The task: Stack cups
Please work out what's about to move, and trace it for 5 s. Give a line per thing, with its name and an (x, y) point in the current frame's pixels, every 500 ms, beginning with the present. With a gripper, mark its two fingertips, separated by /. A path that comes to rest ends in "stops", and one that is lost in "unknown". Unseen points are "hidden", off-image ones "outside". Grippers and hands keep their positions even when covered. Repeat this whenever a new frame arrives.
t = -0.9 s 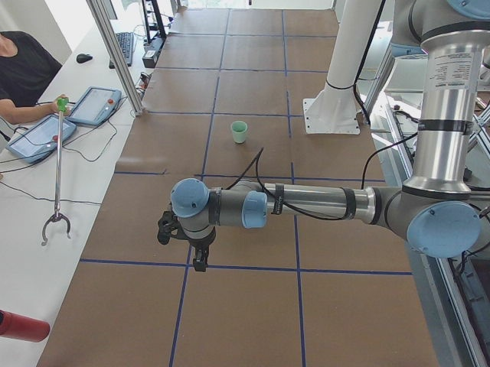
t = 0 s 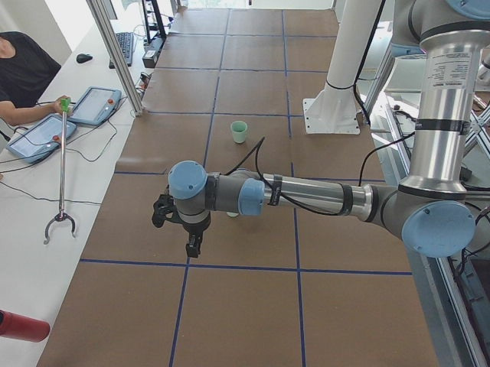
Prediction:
light green cup: (232, 205) (232, 205) (232, 205) (232, 203) (232, 199) (231, 194) (223, 168) (221, 141) (228, 124) (233, 115) (234, 118)
robot gripper: (192, 258)/(194, 250) (206, 245)/(207, 236) (221, 233)/(221, 222) (231, 222)/(231, 210) (231, 214)/(231, 205) (231, 207)/(231, 199) (225, 178)/(224, 171) (224, 149)/(223, 143) (232, 133)/(230, 128) (237, 123)/(235, 118) (238, 125)/(237, 120)

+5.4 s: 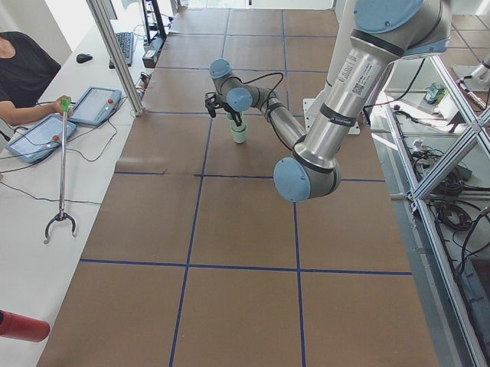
robot gripper: (239, 126)/(237, 122) (223, 136)/(222, 130) (207, 145)/(207, 139) (197, 172)/(197, 165) (199, 238)/(201, 231) (203, 271)/(205, 264) (204, 279)/(207, 272) stops

